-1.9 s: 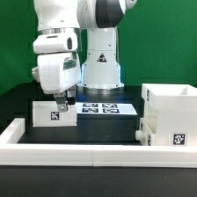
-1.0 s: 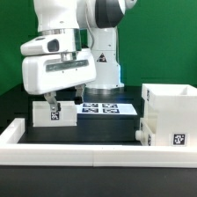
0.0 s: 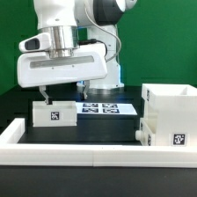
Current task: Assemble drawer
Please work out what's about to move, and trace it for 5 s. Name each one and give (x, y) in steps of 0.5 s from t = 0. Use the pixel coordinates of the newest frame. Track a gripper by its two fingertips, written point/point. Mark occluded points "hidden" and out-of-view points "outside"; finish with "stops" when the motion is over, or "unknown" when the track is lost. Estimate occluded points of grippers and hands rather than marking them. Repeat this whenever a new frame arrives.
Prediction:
white drawer with knob: (55, 114) (55, 114) (55, 114) (55, 114) (54, 114) (60, 113) (71, 110) (83, 107) (89, 109) (96, 111) (106, 112)
gripper: (52, 104)/(79, 101) (53, 105)/(79, 102) (58, 110)/(83, 108) (59, 117)/(84, 115) (68, 117)/(74, 116) (73, 116)/(75, 115) (89, 108)/(91, 108) (99, 108)/(101, 108) (99, 109)/(100, 108) (98, 109)/(99, 108) (104, 112)/(104, 112)

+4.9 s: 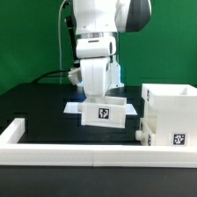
white drawer with knob: (103, 112) (115, 113) (121, 113) (124, 114) (126, 115) (129, 115) (130, 116) (131, 116) (130, 116) stops
gripper: (102, 111)/(102, 110) (111, 111)/(112, 111) (116, 112)/(116, 111) (117, 112)/(117, 112) (119, 113)/(119, 112) (120, 114)/(120, 113) stops

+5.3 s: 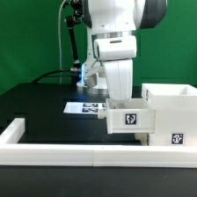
white drawer with knob: (129, 116) (131, 116) (133, 115) (134, 115) (135, 116) (134, 117) (133, 119) stops
gripper: (120, 114)/(120, 114) (121, 114)/(121, 114) (123, 114)/(123, 114) (124, 114)/(124, 114) (124, 115)/(124, 114) (126, 117)/(123, 113) (125, 113)/(122, 106) (115, 99)/(112, 93) (108, 105)/(104, 98) (90, 118)/(88, 110) (101, 125)/(98, 115)

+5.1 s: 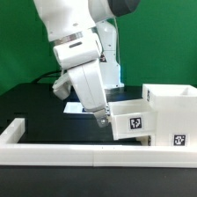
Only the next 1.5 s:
white drawer with knob: (133, 119) (134, 119) (146, 117) (154, 116)
gripper: (103, 125)/(101, 114) (105, 125)/(103, 114) (119, 123)/(116, 112) (137, 123)/(131, 112)

